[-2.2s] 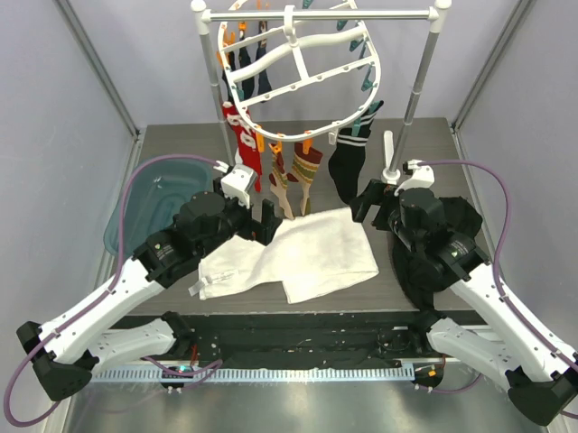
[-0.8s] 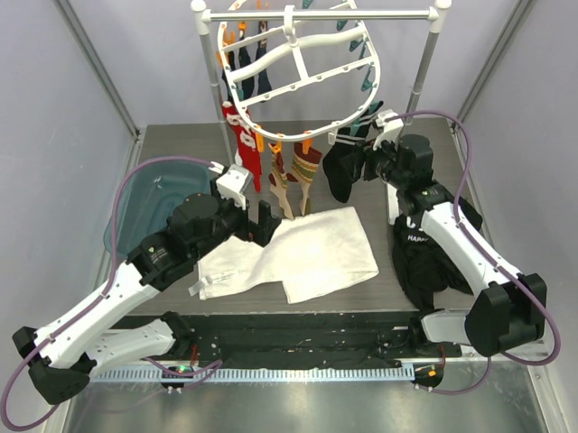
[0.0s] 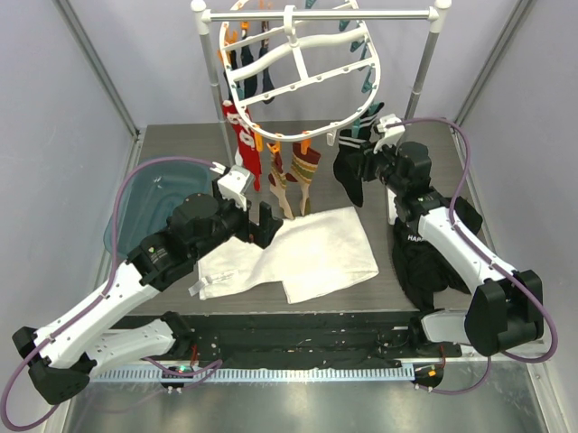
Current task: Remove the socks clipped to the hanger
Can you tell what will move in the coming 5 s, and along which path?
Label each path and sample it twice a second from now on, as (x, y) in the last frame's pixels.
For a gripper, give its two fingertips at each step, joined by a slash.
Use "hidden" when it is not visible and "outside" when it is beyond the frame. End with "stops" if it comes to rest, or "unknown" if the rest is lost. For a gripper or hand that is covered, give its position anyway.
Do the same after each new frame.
black sock with white stripes: (350, 165) (342, 168) (339, 169) (338, 172) (334, 179) (330, 184) (327, 188) (324, 192) (325, 195) (315, 203) (258, 206)
black sock with white stripes: (356, 145) (360, 141) (357, 148) (353, 156) (351, 159) (351, 157) (348, 158) (342, 163) stops
tan striped sock: (303, 175) (308, 176) (300, 183) (292, 189) (291, 190) (291, 189) (289, 189) stops
tan striped sock: (280, 184) (283, 185) (275, 186) (265, 187) (262, 186) stops
navy socks: (250, 72) (252, 73) (262, 72) (271, 73) (270, 73) (268, 73) (270, 73) stops
robot's left gripper: (252, 203)/(282, 220) (261, 196)/(292, 212) (307, 181)/(337, 198) (328, 172)/(358, 191) (332, 183)/(332, 183) (333, 195)/(334, 196) (334, 201)/(335, 201) (331, 202)/(331, 202) (335, 204)/(335, 204) (328, 206)/(328, 206) (261, 192)/(262, 192)
robot's right gripper: (348, 157)/(358, 153) (344, 158)/(344, 158) (337, 162)/(337, 162) (342, 154)/(342, 154) (340, 159)/(350, 160) (348, 131)/(369, 128) (334, 150)/(356, 140) (327, 147)/(346, 134) (321, 145)/(336, 133) (331, 136)/(333, 135) (332, 137)/(334, 136)

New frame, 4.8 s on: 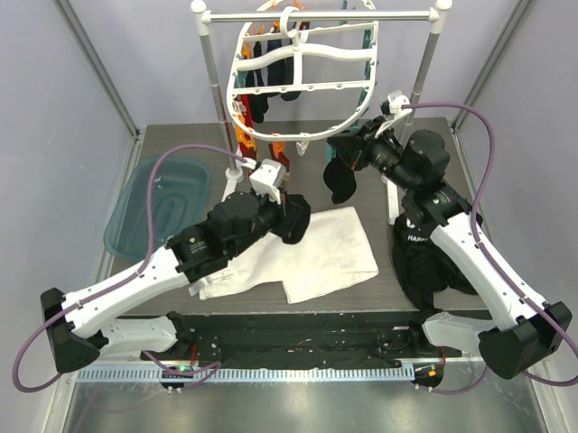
black sock with white stripes: (293, 216) (203, 206) (168, 220) (167, 231) stops
black sock with white stripes: (343, 166) (343, 165) (343, 165) (343, 165) (341, 165) (341, 168) (338, 166) (342, 165) (337, 166) (324, 169) (325, 172)
robot's left gripper: (300, 205)/(300, 205) (173, 177)/(174, 177) (149, 208)/(172, 185) (197, 175)/(228, 165) (228, 163)/(257, 160) (241, 153)/(251, 152) (231, 134)/(243, 133) (227, 133)/(241, 131) (221, 128)/(238, 125) (219, 143)/(243, 141) (279, 190)/(304, 198)
robot's right gripper: (332, 137)/(334, 136) (334, 134)/(336, 133) (334, 137)/(336, 136) (332, 132)/(334, 131) (327, 135)/(329, 134) (326, 141)/(335, 140) (358, 148)/(377, 142) (345, 157)/(362, 145) (347, 157)/(363, 141) (343, 148)/(344, 147) (330, 155)/(330, 155)

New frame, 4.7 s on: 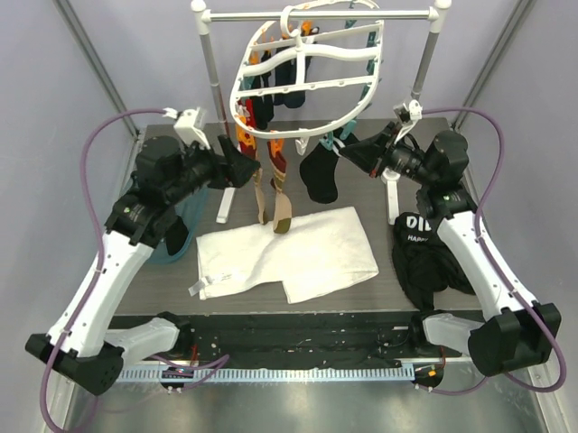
black sock with white stripes: (324, 168) (325, 175) (328, 178) (331, 182) (333, 185) (334, 185) (334, 184) (317, 186) (245, 181) (181, 192) (158, 225)
tan striped sock: (280, 189) (275, 185) (276, 186) (273, 186) (271, 185) (271, 186) (270, 185) (270, 186) (269, 184) (271, 184) (279, 187)
tan striped sock: (257, 183) (250, 180) (250, 180) (250, 180) (250, 179) (249, 179) (248, 179) (247, 179) (246, 178) (250, 179) (260, 183)
robot's left gripper: (237, 162)/(260, 163) (294, 183)/(321, 194) (325, 174)/(335, 177) (337, 182)/(338, 182) (343, 188)/(344, 188) (344, 189)/(345, 189) (343, 189)/(344, 189) (328, 187)/(329, 187) (261, 175)/(262, 175) (175, 172)/(176, 171) (138, 200)/(156, 181)
robot's right gripper: (341, 149)/(341, 148) (332, 154)/(332, 153) (331, 153)/(331, 153) (337, 150)/(357, 143) (334, 133)/(354, 126) (330, 137)/(343, 131) (336, 128)/(341, 126) (340, 125)/(344, 123) (341, 128)/(350, 125) (345, 148)/(369, 142) (352, 186)/(374, 179)

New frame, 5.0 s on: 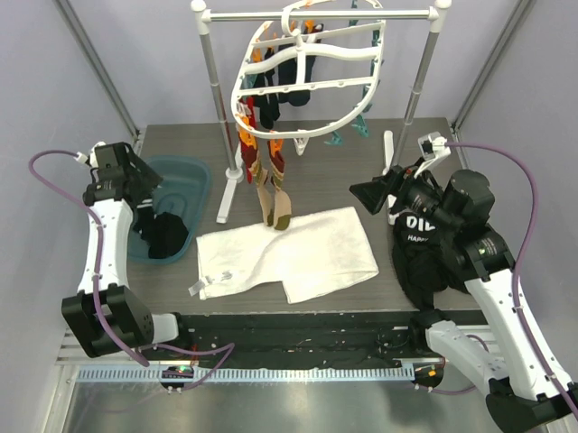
tan striped sock: (279, 187) (283, 186) (282, 186) (276, 187) (277, 190) (276, 194) (274, 190) (275, 193) (276, 205) (276, 216) (276, 216)
navy socks: (282, 77) (282, 75) (281, 74) (278, 74) (280, 77) (280, 84) (278, 83) (275, 81) (272, 82) (271, 87) (272, 79)
robot's left gripper: (138, 200)/(156, 182) (174, 192)/(200, 175) (213, 200)/(238, 194) (219, 195)/(243, 192) (222, 196)/(246, 194) (238, 199)/(260, 204) (247, 203)/(263, 208) (267, 213)/(267, 213) (268, 225)/(268, 225) (267, 232)/(267, 232) (267, 234)/(267, 234)
robot's right gripper: (352, 186)/(374, 179) (324, 199)/(341, 192) (282, 204)/(298, 194) (270, 193)/(284, 186) (275, 186)/(275, 186) (270, 184)/(270, 184) (261, 193)/(261, 193) (263, 193)/(275, 188) (275, 165)/(299, 157) (279, 150)/(306, 145) (277, 148)/(301, 143)

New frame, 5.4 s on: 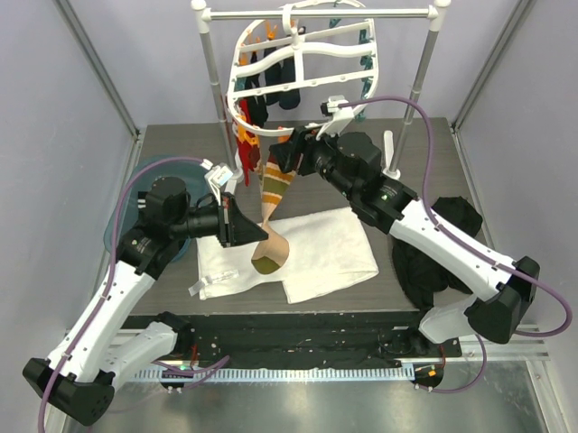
tan striped sock: (275, 215) (274, 217) (270, 252) (246, 222) (193, 214) (166, 213) (164, 219) (163, 226) stops
tan striped sock: (261, 182) (262, 183) (262, 185) (269, 188) (270, 192) (271, 194) (272, 193) (273, 192) (271, 193) (270, 194) (274, 194)
navy socks: (274, 78) (265, 78) (265, 79) (253, 77) (256, 80) (257, 83) (257, 84) (257, 84) (260, 87) (265, 90) (265, 90)
robot's left gripper: (267, 234)/(268, 234) (268, 233)/(268, 233) (267, 230)/(268, 230) (238, 205)/(239, 205) (175, 184)/(175, 184) (143, 200)/(167, 185) (164, 193)/(195, 178) (190, 193)/(220, 185) (226, 190)/(254, 192) (242, 205)/(266, 211) (267, 209)/(268, 209)
robot's right gripper: (272, 147)/(295, 142) (270, 143)/(291, 139) (283, 137)/(284, 137) (289, 139)/(297, 138) (302, 152)/(329, 147) (316, 187)/(341, 179) (272, 202)/(295, 192) (272, 184)/(272, 184) (275, 178)/(275, 178) (265, 187)/(265, 187) (271, 189)/(274, 188)

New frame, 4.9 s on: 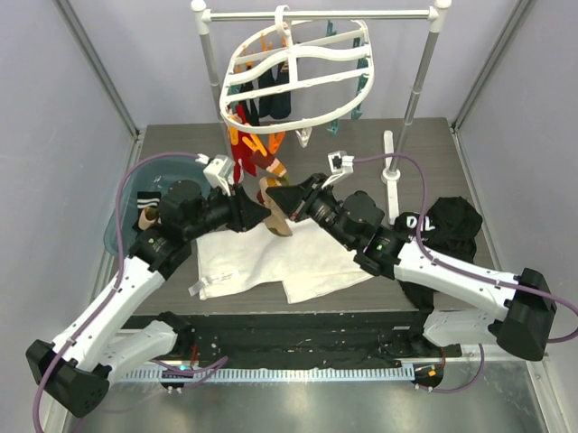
tan striped sock: (274, 193) (277, 197) (285, 205) (287, 205) (288, 204) (289, 202) (288, 201) (286, 205) (277, 223) (236, 214) (183, 208)
white round clip hanger: (297, 72) (302, 71) (302, 68) (303, 66) (302, 65) (303, 66) (303, 67) (303, 67) (303, 67) (304, 65) (305, 61)
red patterned socks: (242, 145) (244, 149) (242, 147) (255, 155) (255, 154) (251, 153) (247, 150) (246, 149) (246, 147) (251, 152) (271, 159)
navy socks: (265, 90) (266, 90) (249, 83) (240, 91) (238, 90) (243, 88) (247, 87) (250, 87) (253, 87) (249, 92) (239, 109)
robot's left gripper: (264, 208)/(270, 210) (266, 213)/(267, 213) (276, 221)/(276, 221) (276, 222)/(277, 222) (276, 223)/(276, 223) (274, 223)/(275, 223) (275, 224)/(275, 224) (276, 225)/(276, 225) (274, 224)/(274, 224) (223, 195)/(223, 195) (160, 186)/(160, 186)
robot's right gripper: (269, 189)/(270, 189) (286, 187)/(299, 186) (281, 159)/(299, 156) (266, 160)/(288, 153) (274, 159)/(298, 151) (286, 151)/(312, 142) (276, 147)/(300, 138) (270, 149)/(291, 140) (276, 142)/(279, 141) (301, 139)/(305, 138) (325, 131)/(333, 130)

